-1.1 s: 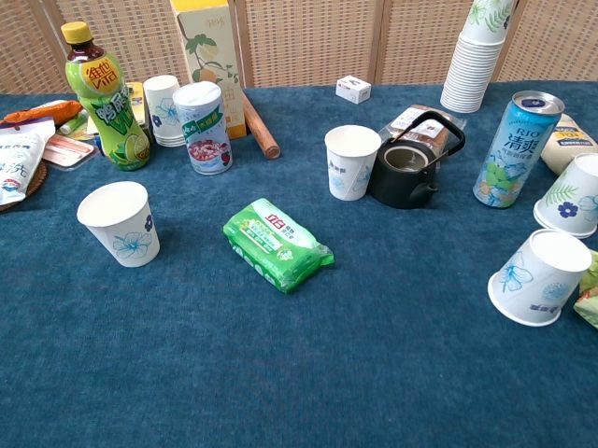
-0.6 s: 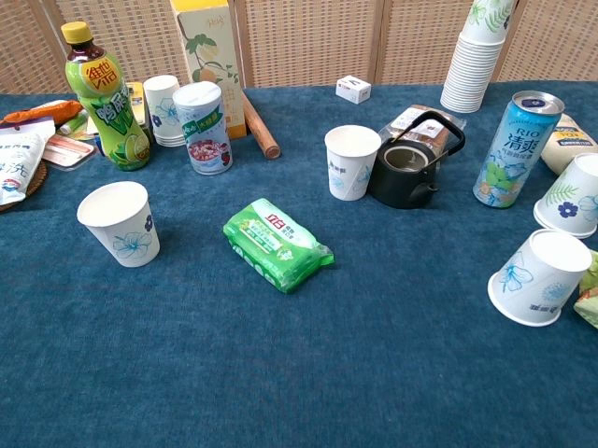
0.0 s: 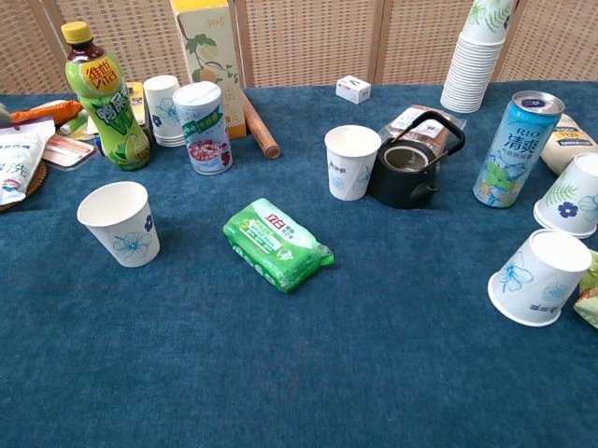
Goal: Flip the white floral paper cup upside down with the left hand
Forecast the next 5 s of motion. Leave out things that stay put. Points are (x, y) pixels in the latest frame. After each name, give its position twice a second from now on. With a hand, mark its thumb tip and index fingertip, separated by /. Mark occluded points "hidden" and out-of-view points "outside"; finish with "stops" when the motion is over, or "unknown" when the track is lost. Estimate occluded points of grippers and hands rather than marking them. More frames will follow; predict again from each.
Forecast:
white floral paper cup: (121, 224) (121, 224) (121, 224) (121, 224) (124, 225) (139, 227) (173, 241) (146, 259) stops
left robot hand: (0, 229)/(10, 118) (42, 242)/(86, 149) (86, 246)/(126, 161) (109, 241)/(143, 160) (117, 235)/(145, 155) (131, 236)/(151, 154) (158, 250)/(165, 169) (140, 269)/(158, 178) (132, 272)/(172, 174) (135, 289)/(186, 198) (147, 295)/(196, 220)

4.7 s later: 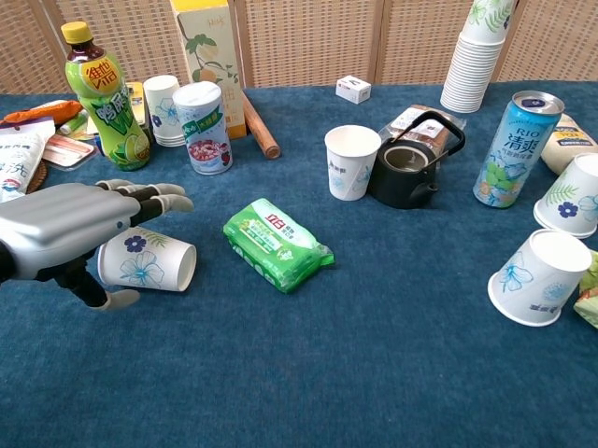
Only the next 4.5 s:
white floral paper cup: (146, 259) (146, 259) (141, 249) (126, 223) (112, 220) (121, 223) (147, 231) (158, 236) stops
left robot hand: (140, 295)/(193, 206) (152, 295)/(197, 229) (155, 279)/(185, 224) (145, 243)/(164, 185) (129, 234)/(140, 176) (135, 235)/(141, 177) (142, 240)/(145, 179) (122, 227)/(126, 149) (27, 208)/(48, 104) outside

